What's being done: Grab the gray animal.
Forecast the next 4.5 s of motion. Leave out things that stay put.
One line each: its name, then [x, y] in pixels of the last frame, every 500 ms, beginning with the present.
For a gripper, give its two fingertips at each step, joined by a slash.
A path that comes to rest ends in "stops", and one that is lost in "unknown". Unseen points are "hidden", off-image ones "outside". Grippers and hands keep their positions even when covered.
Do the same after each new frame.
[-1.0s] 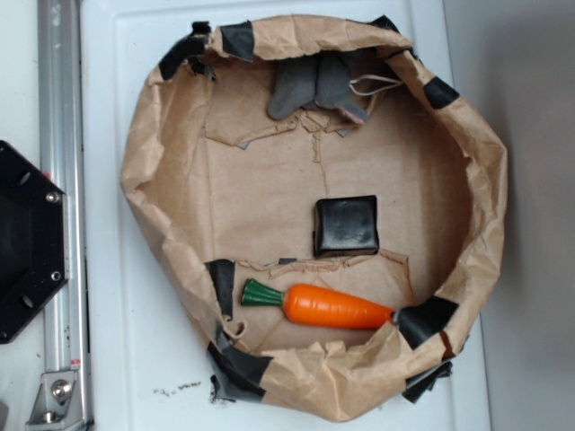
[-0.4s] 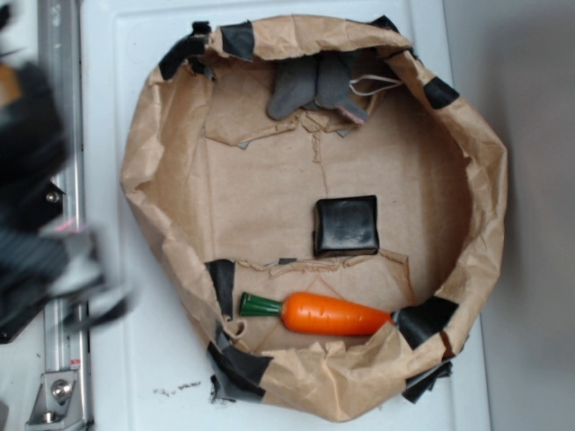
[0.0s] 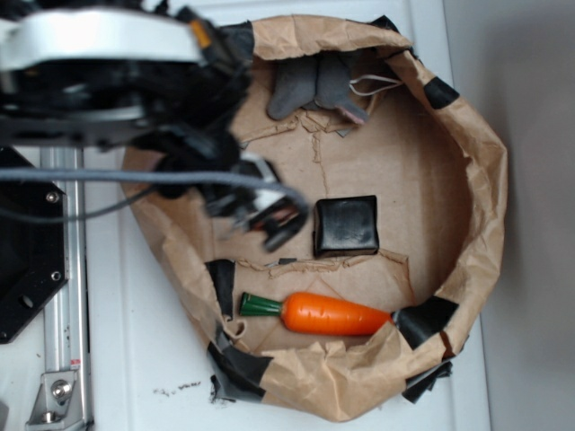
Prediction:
gray plush mouse: [316, 86] [316, 86] [316, 86] [318, 85] [320, 84] [321, 83] [322, 74] [322, 67] [325, 68] [352, 161]
robot's right gripper: [207, 101]/[259, 192] [292, 104]/[369, 156] [292, 103]/[370, 155] [310, 95]/[380, 149] [294, 91]/[350, 154] [292, 75]/[345, 136] [295, 47]/[346, 109] [294, 38]/[333, 87] [293, 60]/[325, 98] [313, 158]/[337, 200]

